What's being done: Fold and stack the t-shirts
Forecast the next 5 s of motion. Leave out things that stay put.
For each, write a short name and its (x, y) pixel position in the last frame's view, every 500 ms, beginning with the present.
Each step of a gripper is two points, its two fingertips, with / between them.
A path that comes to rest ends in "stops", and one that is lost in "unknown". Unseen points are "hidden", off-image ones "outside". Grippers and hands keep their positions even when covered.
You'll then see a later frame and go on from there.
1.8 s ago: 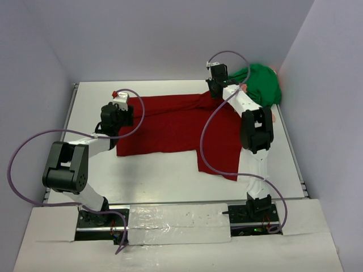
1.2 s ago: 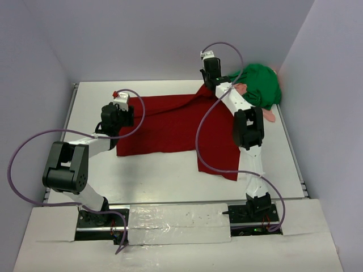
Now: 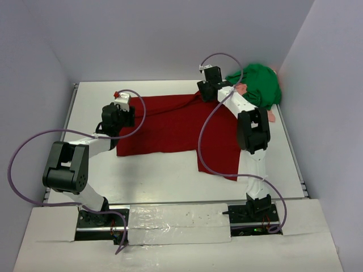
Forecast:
robot's right gripper: (205, 99)/(214, 95) (199, 99)/(208, 96) (202, 97)/(210, 95) (203, 97)/(211, 96) (202, 99)/(206, 99) (203, 103)/(203, 103) (202, 103)/(205, 101) (206, 100)/(210, 95) (201, 94)/(204, 90) (201, 98)/(204, 94) (204, 98)/(204, 98)

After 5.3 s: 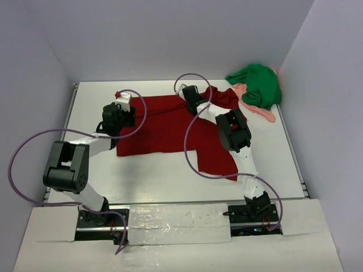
robot's right gripper: (205, 102)/(205, 102) (198, 101)/(198, 101) (191, 115)/(191, 115) (193, 114)/(193, 114) (207, 111)/(207, 111) (193, 124)/(197, 118) (212, 99)/(220, 95) (215, 102)/(222, 103) (218, 111)/(225, 112) (221, 106)/(228, 107) (224, 102)/(229, 104)

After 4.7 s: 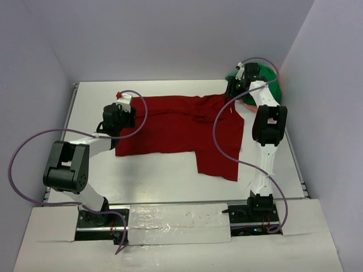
red t-shirt: (185, 130) (185, 130) (185, 130) (185, 130) (185, 130) (185, 130) (187, 129) (194, 127) stops
robot's right gripper: (224, 98)/(229, 99) (222, 103)/(227, 105) (220, 103)/(224, 105) (222, 104)/(226, 106) (219, 105)/(223, 107) (217, 107)/(217, 107) (224, 106)/(224, 106) (238, 105)/(238, 105) (226, 107)/(233, 107) (215, 110)/(222, 106) (220, 112)/(226, 109)

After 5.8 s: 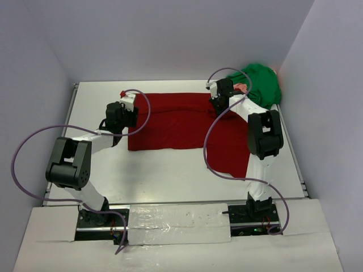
robot's right gripper: (219, 114)/(219, 114) (222, 110)/(222, 110) (223, 88)/(223, 88) (216, 92)/(224, 88) (216, 99)/(224, 94) (222, 94)/(230, 89) (223, 92)/(231, 88) (224, 89)/(232, 85) (221, 95)/(230, 90) (223, 104)/(230, 99) (225, 99)/(232, 94)

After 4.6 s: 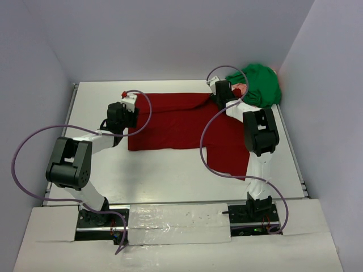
robot's left gripper: (127, 114)/(136, 117) (127, 114)/(136, 117) (127, 114)/(136, 117) (127, 115)/(136, 118) (126, 115)/(136, 118) (126, 115)/(136, 118) (126, 115)/(136, 118) (126, 114)/(136, 117) (128, 115)/(138, 119) (117, 142)/(126, 147) (123, 149)/(130, 152)
robot's right gripper: (224, 103)/(232, 98) (223, 97)/(230, 93) (222, 99)/(227, 95) (224, 98)/(224, 98) (229, 92)/(229, 92) (233, 90)/(233, 90) (227, 111)/(230, 108) (223, 126)/(229, 121) (211, 130)/(216, 125) (230, 136)/(237, 132) (234, 137)/(242, 134)

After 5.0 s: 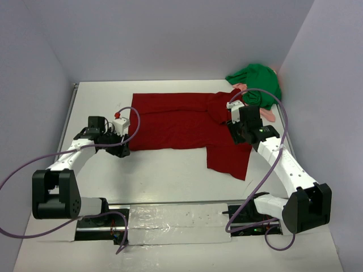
red t-shirt: (196, 126) (196, 126) (196, 126) (196, 126) (196, 126) (196, 126) (196, 126) (197, 126) (197, 126) (197, 127) (195, 136)
robot's left gripper: (122, 149)/(130, 153) (125, 142)/(133, 146) (126, 148)/(134, 151) (128, 146)/(135, 148) (134, 147)/(134, 147) (134, 147)/(134, 147) (134, 147)/(134, 147) (134, 147)/(134, 147) (133, 147)/(133, 147) (130, 142)/(130, 142) (126, 143)/(126, 143)
robot's right gripper: (234, 137)/(242, 134) (235, 137)/(242, 134) (236, 137)/(244, 134) (238, 137)/(245, 134) (240, 150)/(247, 145) (247, 171)/(254, 158) (240, 182)/(245, 170) (238, 182)/(244, 171) (244, 174)/(244, 174) (247, 168)/(247, 168) (252, 170)/(252, 170)

